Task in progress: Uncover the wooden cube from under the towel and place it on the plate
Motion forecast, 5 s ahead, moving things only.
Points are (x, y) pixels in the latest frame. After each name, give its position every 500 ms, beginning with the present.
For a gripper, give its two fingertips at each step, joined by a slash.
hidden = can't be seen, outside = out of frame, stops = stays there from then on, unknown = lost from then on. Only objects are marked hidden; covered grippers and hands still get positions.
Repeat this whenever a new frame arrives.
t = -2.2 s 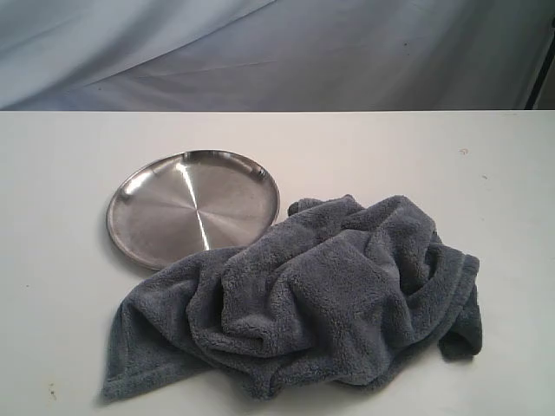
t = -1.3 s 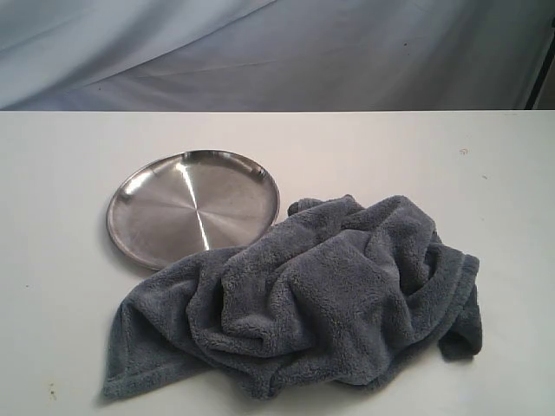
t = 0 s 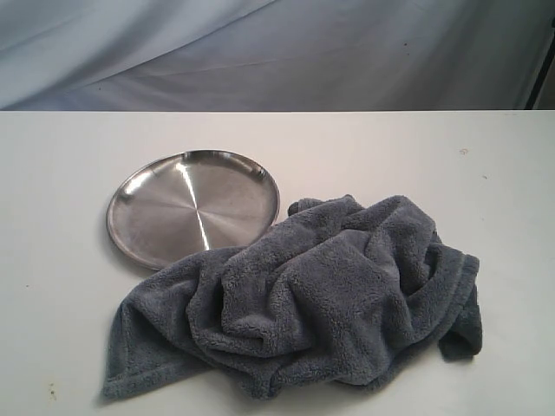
robot's right gripper: outside outside outside (546, 262)/(546, 262) (401, 357)/(401, 357) outside (382, 351)/(382, 351) (430, 240)/(430, 240) (325, 200)/(325, 200) (202, 287)/(202, 287) (342, 403)/(342, 403)

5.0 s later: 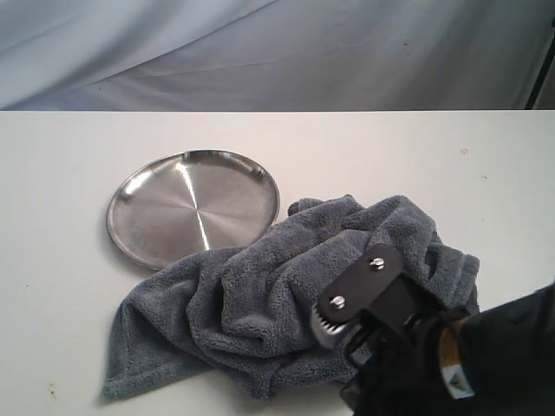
robot's right gripper: (342, 403)/(342, 403) (476, 243)/(476, 243) (347, 200)/(347, 200) (233, 274)/(233, 274) (296, 392)/(296, 392) (439, 335)/(439, 335) (456, 240)/(456, 240) (353, 208)/(353, 208) (242, 281)/(242, 281) (280, 414)/(280, 414) (410, 357)/(410, 357)

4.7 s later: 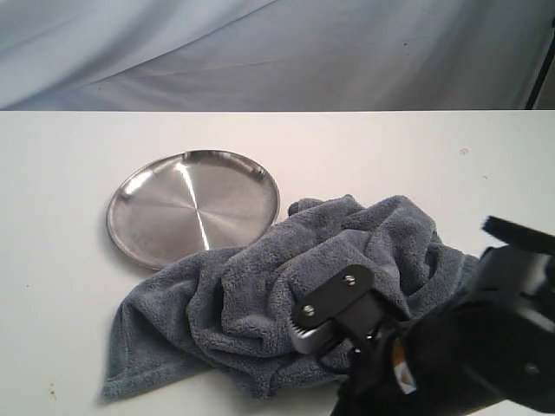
grey towel: (302, 298) (302, 298) (302, 298) (302, 298) (302, 298) (302, 298) (302, 299) (302, 300) (302, 294) (324, 254) (362, 193)
robot's right gripper: outside (439, 305)/(439, 305) (376, 220)/(376, 220) (309, 282)/(349, 245) (315, 293)/(349, 259) (323, 300)/(354, 269) (330, 312)/(358, 284) (343, 298)/(343, 298) (344, 234)/(345, 233) (342, 145)/(343, 145) outside

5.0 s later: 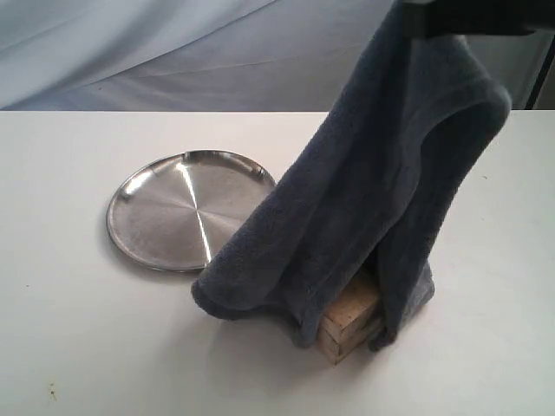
grey towel: (364, 189) (416, 139) (419, 171) (386, 189) (381, 182) (383, 188) (385, 195) (375, 210) (370, 215) stops
robot's right gripper: outside outside (349, 39)/(349, 39) (331, 53)/(332, 53) (312, 43)/(312, 43) (394, 87)/(395, 87) (403, 136)/(422, 132) (405, 65)/(472, 58) (325, 130)/(386, 105) (319, 232)/(337, 221) (327, 228)/(341, 220)

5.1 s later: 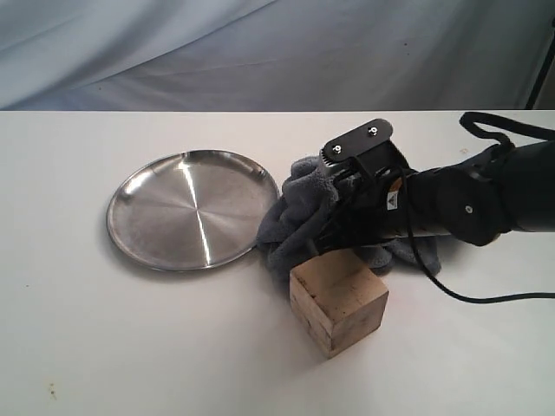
wooden cube: (338, 300) (338, 300) (338, 300) (338, 300) (338, 300) (338, 300) (338, 300) (338, 300) (338, 300) (337, 300) (308, 291)
robot's right gripper: (332, 223)/(346, 215) (351, 200)/(375, 193) (324, 256)/(385, 222) (306, 294)/(373, 245) (296, 301)/(360, 255) (295, 296)/(362, 256) (303, 302)/(370, 260) (307, 318)/(372, 275) (306, 322)/(367, 281) (308, 320)/(360, 286) (302, 305)/(357, 272)

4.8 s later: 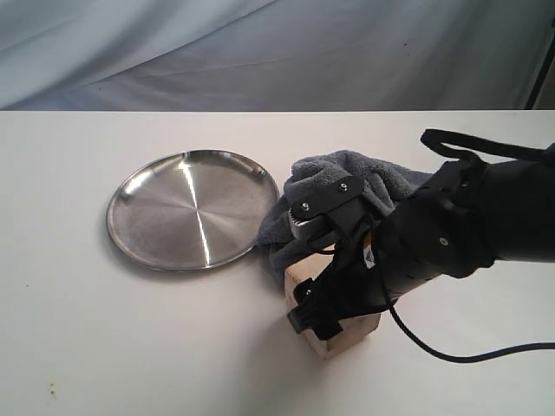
wooden cube: (335, 301) (269, 275) (203, 229) (185, 197) (198, 203) (205, 214) stops
robot's right gripper: (307, 318)/(360, 284) (268, 316)/(325, 276) (156, 236)/(221, 203) (153, 208)/(209, 184) (172, 217)/(222, 193) (177, 225)/(228, 200) (172, 222)/(227, 196) (159, 183)/(219, 156) (175, 187)/(240, 156) (201, 151)/(280, 120) (309, 77)/(394, 58)

